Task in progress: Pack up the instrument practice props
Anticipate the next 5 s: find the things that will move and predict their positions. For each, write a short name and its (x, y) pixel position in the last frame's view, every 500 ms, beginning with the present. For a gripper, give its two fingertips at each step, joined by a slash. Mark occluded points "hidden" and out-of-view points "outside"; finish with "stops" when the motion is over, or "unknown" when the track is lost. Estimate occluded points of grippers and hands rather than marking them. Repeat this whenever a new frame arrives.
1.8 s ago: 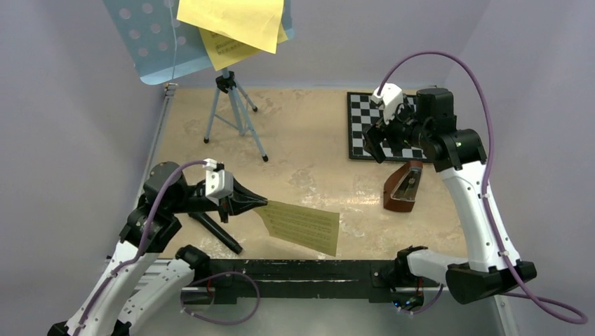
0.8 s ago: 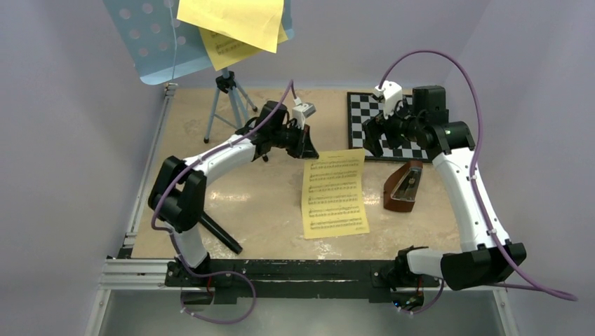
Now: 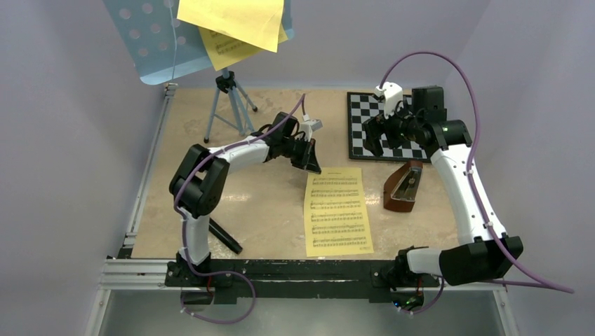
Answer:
yellow sheet music page: (234, 25) (234, 25) (234, 25) (234, 25) (234, 25) (234, 22) (236, 18) (241, 14) (241, 12) (244, 11) (249, 10)
robot's left gripper: (321, 172)/(321, 172) (318, 170)/(329, 172) (288, 155)/(300, 178) (171, 73)/(209, 100) (195, 61)/(221, 87) (237, 62)/(254, 82) (250, 40)/(271, 56) (255, 15)/(278, 31) (265, 9)/(282, 23) (251, 25)/(275, 42) (249, 19)/(276, 32)
robot's right gripper: (366, 146)/(389, 130) (366, 147)/(389, 131) (359, 117)/(380, 95) (328, 64)/(348, 33) (286, 49)/(301, 12) (261, 30)/outside (265, 7)/outside outside outside outside outside

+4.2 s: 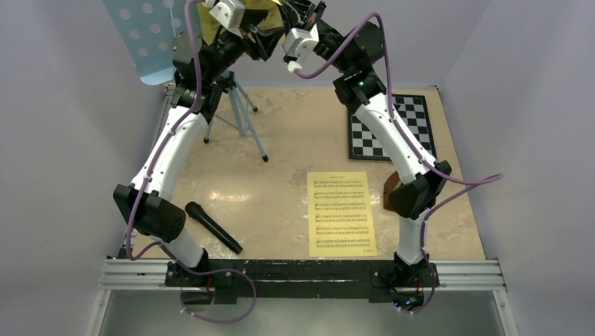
yellow sheet music page: (242, 11) (246, 10) (250, 10) (260, 8) (278, 4) (305, 8) (326, 24) (339, 84) (334, 163) (341, 214) (335, 207)
robot's left gripper: (267, 11)/(284, 26) (243, 22)/(270, 38) (255, 19)/(280, 33) (262, 12)/(285, 32) (262, 12)/(285, 32) (259, 7)/(284, 27) (241, 9)/(271, 31) (213, 26)/(248, 47) (202, 44)/(238, 67) (194, 54)/(231, 78) (200, 63)/(235, 87)
robot's right gripper: outside outside outside outside outside outside outside (365, 71)/(365, 71) (372, 162)/(372, 162) (364, 182)/(364, 182) (348, 172)/(348, 172)

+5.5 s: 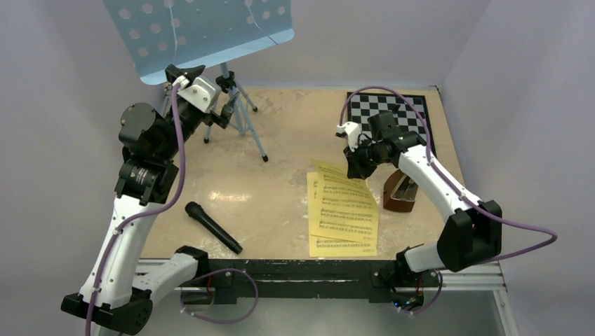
robot's left gripper: (205, 66)/(238, 91) (204, 68)/(237, 93) (203, 69)/(235, 94) (201, 69)/(233, 93) (201, 69)/(233, 94) (202, 73)/(234, 97) (200, 74)/(232, 99) (161, 62)/(203, 86) (72, 27)/(126, 43) (104, 31)/(130, 39) (144, 39)/(146, 40)
robot's right gripper: (349, 176)/(349, 176) (348, 183)/(348, 183) (350, 170)/(350, 170) (349, 178)/(349, 177) (350, 183)/(350, 183) (347, 177)/(347, 177) (345, 179)/(351, 175) (349, 159)/(366, 147) (300, 101)/(316, 85) (261, 93)/(274, 85) (259, 97)/(272, 89)

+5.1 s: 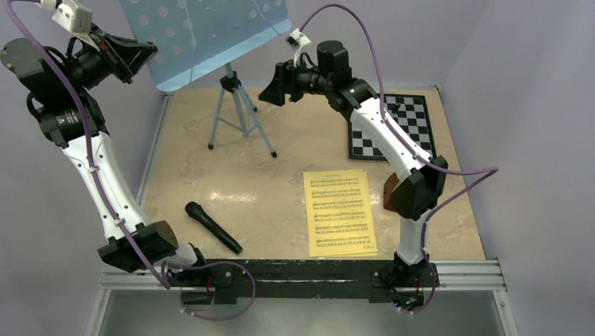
light blue music stand: (213, 56) (215, 58) (219, 57) (228, 58) stops
robot's left gripper: (151, 43)/(151, 44) (174, 54)/(174, 54) (182, 40)/(182, 40) (200, 51)/(201, 51) (202, 53)/(202, 53) (205, 52)/(205, 52) stops
robot's right gripper: (259, 97)/(273, 89) (252, 99)/(267, 98) (225, 105)/(238, 111) (234, 92)/(244, 101) (235, 87)/(244, 97) (234, 90)/(241, 98) (237, 81)/(244, 91) (240, 86)/(241, 88) (237, 88)/(243, 88) (239, 83)/(251, 77) (235, 97)/(244, 101)

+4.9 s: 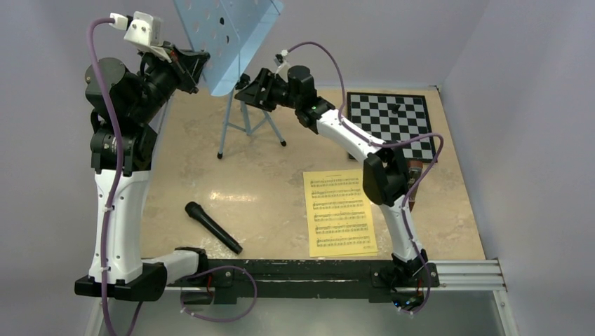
robot's right gripper: (236, 96)/(245, 101) (232, 75)/(238, 80) (233, 86)/(240, 91) (237, 87)/(242, 90) (235, 88)/(238, 88) (235, 88)/(238, 82) (241, 98)/(256, 79) (240, 95)/(249, 106) (234, 74)/(241, 89) (237, 80)/(242, 94) (238, 77)/(242, 87)

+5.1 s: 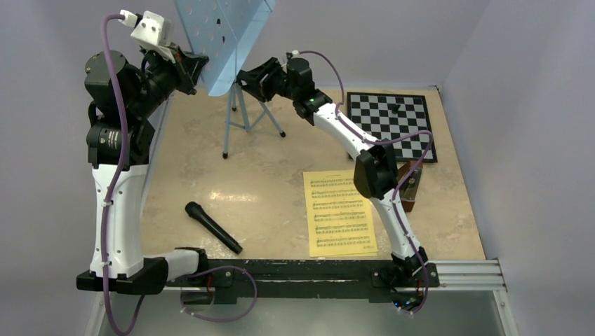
light blue music stand: (231, 58) (231, 58) (232, 58) (232, 58) (233, 58) (234, 57) (235, 57) (235, 57) (237, 57) (241, 58) (244, 59)
robot's left gripper: (208, 57)/(209, 57) (208, 59)/(209, 59) (210, 58)/(211, 58) (211, 58)/(211, 58) (211, 57)/(212, 58) (212, 57)/(213, 57) (213, 54)/(214, 54) (214, 55)/(214, 55) (213, 55)/(213, 56) (213, 57)/(213, 57) (219, 64)/(220, 64)
robot's right gripper: (238, 77)/(242, 87) (238, 76)/(242, 85) (237, 75)/(241, 85) (237, 76)/(240, 85) (239, 80)/(242, 83) (242, 73)/(250, 73) (239, 90)/(247, 99) (237, 78)/(244, 88) (237, 82)/(241, 88) (237, 82)/(239, 83) (253, 84)/(255, 82)

